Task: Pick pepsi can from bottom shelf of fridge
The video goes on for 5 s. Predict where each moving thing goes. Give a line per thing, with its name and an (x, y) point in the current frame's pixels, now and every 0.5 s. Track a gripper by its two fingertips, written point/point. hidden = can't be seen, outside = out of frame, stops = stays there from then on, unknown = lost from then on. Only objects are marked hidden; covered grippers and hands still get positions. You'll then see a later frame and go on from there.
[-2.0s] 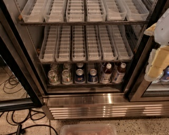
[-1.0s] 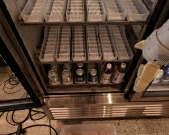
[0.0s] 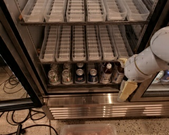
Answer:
robot gripper: (119, 101)/(118, 60) (115, 103)/(115, 63) (104, 107)/(109, 71) (97, 107)/(106, 73) (91, 107)/(102, 75) (83, 108)/(98, 78) (74, 112)/(92, 85) (66, 113)/(87, 89) (68, 104)/(92, 85) (72, 95)/(98, 80) (72, 95)/(98, 80)

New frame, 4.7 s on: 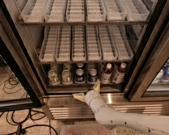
robot gripper: (73, 95)/(98, 80) (72, 95)/(98, 80) (71, 93)/(93, 80) (70, 90)/(89, 79) (71, 88)/(87, 80) (71, 87)/(87, 79) (71, 86)/(86, 78) (71, 84)/(86, 76) (72, 82)/(86, 75) (72, 80)/(86, 74) (72, 78)/(86, 73)

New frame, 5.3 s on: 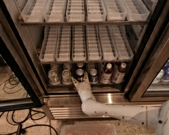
blue pepsi can: (80, 76) (79, 76) (79, 76) (79, 76) (79, 75) (79, 74) (80, 75) (81, 76) (82, 76) (84, 78) (85, 80)
blue pepsi can: (80, 69) (80, 69) (80, 69) (80, 69) (80, 69) (80, 69) (79, 70) (80, 70) (81, 70) (80, 73) (80, 75)
robot gripper: (72, 77)/(86, 72) (73, 76)/(85, 72) (73, 76)/(84, 72) (73, 76)/(84, 72) (73, 75)/(84, 71) (73, 74)/(85, 70) (74, 76)/(86, 72) (75, 76)/(87, 72) (76, 76)/(87, 72) (78, 79)/(90, 73) (79, 82)/(92, 76)

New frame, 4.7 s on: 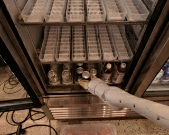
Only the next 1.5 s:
blue pepsi can: (84, 78) (86, 81) (87, 85) (88, 87)
robot gripper: (79, 80)/(91, 74) (80, 83)/(92, 77) (81, 87)/(93, 80) (82, 89)/(94, 82)

